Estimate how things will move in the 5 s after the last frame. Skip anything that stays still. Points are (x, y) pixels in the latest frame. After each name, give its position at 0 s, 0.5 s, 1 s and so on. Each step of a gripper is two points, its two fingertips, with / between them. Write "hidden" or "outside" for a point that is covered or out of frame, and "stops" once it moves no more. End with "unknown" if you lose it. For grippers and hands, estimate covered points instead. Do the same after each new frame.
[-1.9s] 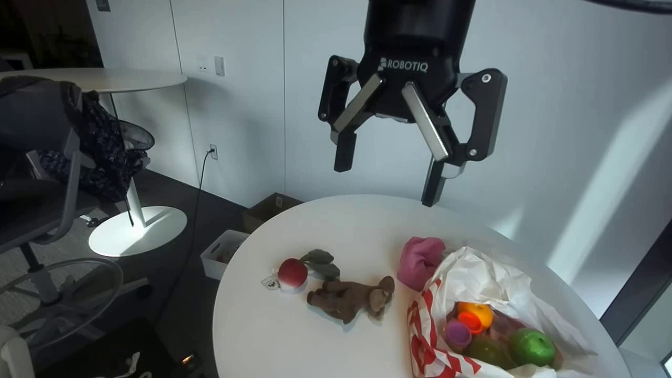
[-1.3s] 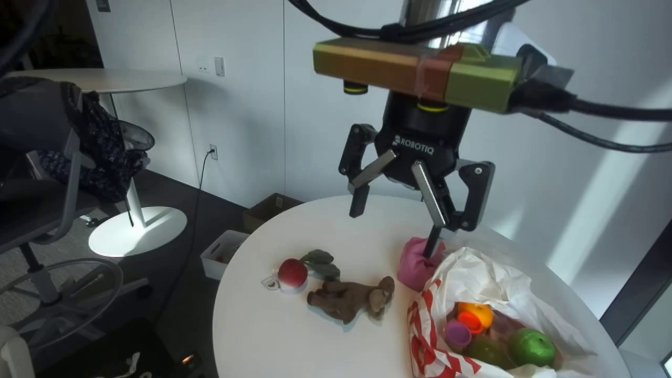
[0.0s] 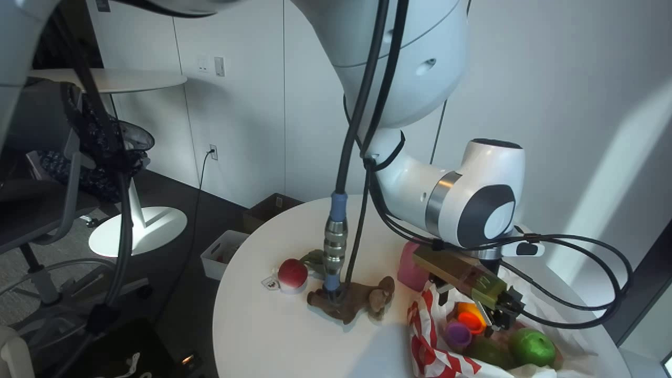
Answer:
bright green apple: (532, 348) (532, 348) (532, 348) (532, 348) (531, 348) (528, 348) (528, 348) (508, 322) (475, 278) (441, 258) (407, 263)
gripper: (487, 334)/(444, 306) (515, 342)/(472, 313) (513, 346)/(470, 317) (524, 352)/(483, 323) (544, 358)/(504, 326) (546, 360)/(509, 328) (548, 367)/(516, 338) (564, 346)/(529, 319) (533, 285)/(493, 264) (431, 261)/(400, 248) (381, 264)/(354, 254)

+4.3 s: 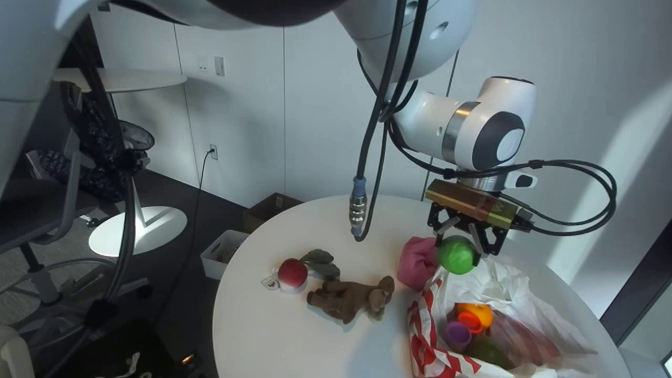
bright green apple: (457, 255) (423, 261) (389, 266) (358, 271) stops
gripper: (478, 265)/(443, 249) (396, 260)/(368, 249) (373, 267)/(347, 259) (371, 277)/(344, 270) (390, 265)/(360, 255) (499, 297)/(457, 277) (509, 345)/(467, 317) (505, 357)/(469, 328) (511, 362)/(478, 330) (510, 371)/(478, 337) (503, 367)/(482, 344)

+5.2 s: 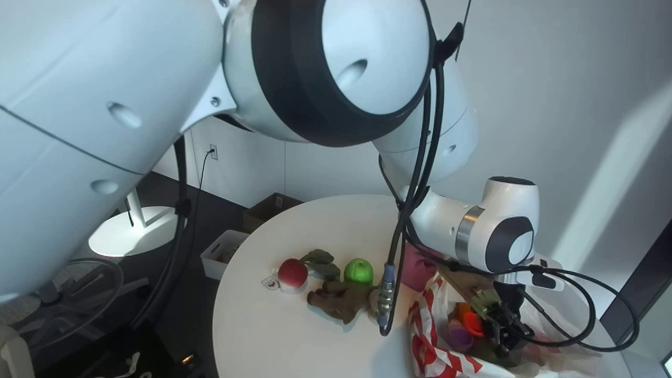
olive green pear: (494, 354) (494, 353) (494, 353) (494, 353) (494, 353) (494, 354) (497, 357) (505, 352) (512, 290) (437, 241) (382, 234)
gripper: (504, 358)/(489, 342) (503, 348)/(496, 340) (504, 363)/(479, 336) (501, 367)/(470, 334) (509, 368)/(477, 334) (513, 373)/(481, 338) (508, 377)/(479, 346) (513, 368)/(490, 344) (532, 304)/(505, 284) (447, 248)/(426, 233) (391, 240)/(372, 228)

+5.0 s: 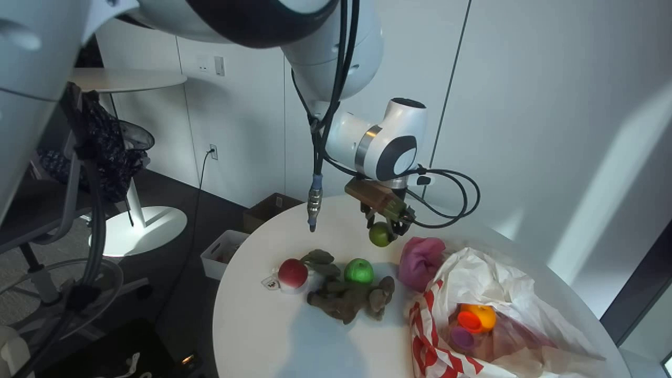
olive green pear: (382, 234) (361, 249) (361, 257) stops
gripper: (391, 240)/(372, 228) (368, 253)/(349, 244) (380, 259)/(353, 246) (454, 274)/(420, 256) (508, 325)/(466, 299) (494, 347)/(455, 321) (495, 351)/(457, 324) (490, 358)/(457, 334) (480, 346)/(467, 337) (483, 344)/(469, 334) (497, 344)/(462, 321)

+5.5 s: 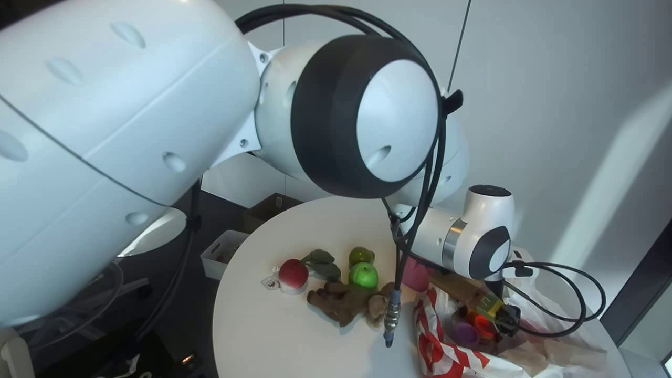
Play-Doh tub with red lid: (484, 329) (484, 318) (484, 308) (471, 304) (416, 323) (388, 329) (386, 332) (384, 335) stops
gripper: (499, 340)/(465, 318) (505, 336)/(484, 323) (532, 312)/(508, 302) (487, 309)/(462, 301) (427, 328)/(405, 320) (397, 337)/(377, 328) (400, 338)/(371, 325) (445, 326)/(405, 307) (492, 333)/(451, 310) (489, 340)/(451, 318) (497, 351)/(459, 329)

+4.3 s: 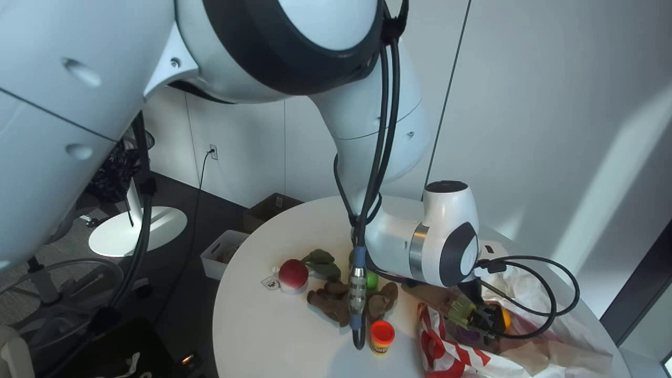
Play-Doh tub with purple lid: (467, 336) (469, 337) (478, 342) (487, 347) (484, 344) (484, 344) (485, 344) (486, 344) (489, 343) (500, 331) (473, 322)
gripper: (487, 341)/(449, 318) (495, 345)/(457, 324) (492, 349)/(469, 335) (495, 338)/(488, 333) (508, 338)/(491, 328) (496, 348)/(461, 324) (499, 355)/(463, 330) (508, 356)/(472, 332) (508, 355)/(483, 339) (524, 340)/(497, 324) (500, 324)/(472, 309)

